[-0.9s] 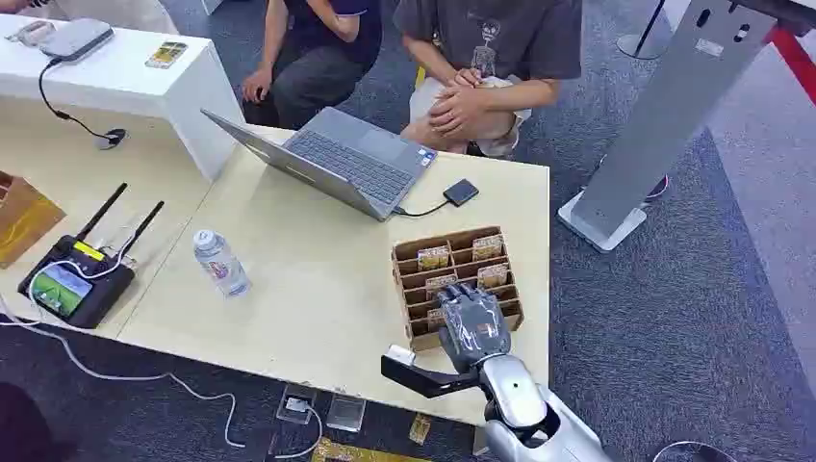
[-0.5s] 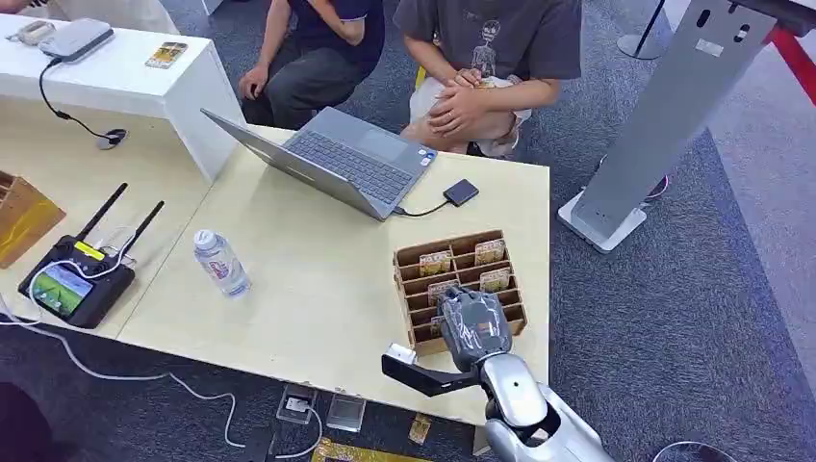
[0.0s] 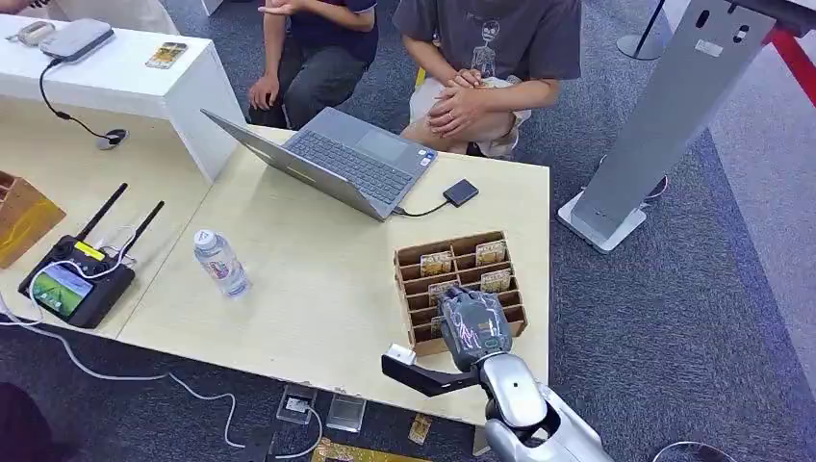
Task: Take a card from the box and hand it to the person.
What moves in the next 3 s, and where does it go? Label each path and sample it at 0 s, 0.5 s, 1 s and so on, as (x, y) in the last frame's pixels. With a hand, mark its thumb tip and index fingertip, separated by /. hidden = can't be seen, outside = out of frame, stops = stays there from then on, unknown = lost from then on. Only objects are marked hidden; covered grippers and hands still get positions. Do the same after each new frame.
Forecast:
wooden card organizer box: (460, 292) (461, 285) (461, 279) stops
yellow hotel card: (446, 323) (449, 312) (451, 301) (458, 274) (493, 214) (513, 174) (510, 167)
robot hand: (445, 327)/(444, 301) (450, 316)/(449, 292) (455, 306)/(454, 284) (466, 280)/(465, 260) (497, 221)/(496, 200) (513, 183)/(512, 160) (510, 177)/(507, 154)
right hand of person in grey shirt: (445, 91)/(428, 112) (449, 87)/(436, 105) (454, 83)/(443, 99) (475, 86)/(464, 101) (510, 130)/(490, 160) (530, 156)/(506, 190) (530, 156)/(507, 180)
left hand of person in navy shirt: (273, 101)/(265, 110) (269, 99)/(262, 107) (266, 97)/(258, 105) (264, 91)/(256, 101) (270, 83)/(260, 94) (274, 70)/(264, 81) (273, 55)/(267, 64)
right hand of person in navy shirt: (272, 1)/(258, 10) (270, 1)/(257, 8) (269, 0)/(257, 5) (273, 19)/(265, 25) (287, 54)/(289, 62) (298, 74)/(306, 85) (302, 73)/(312, 86)

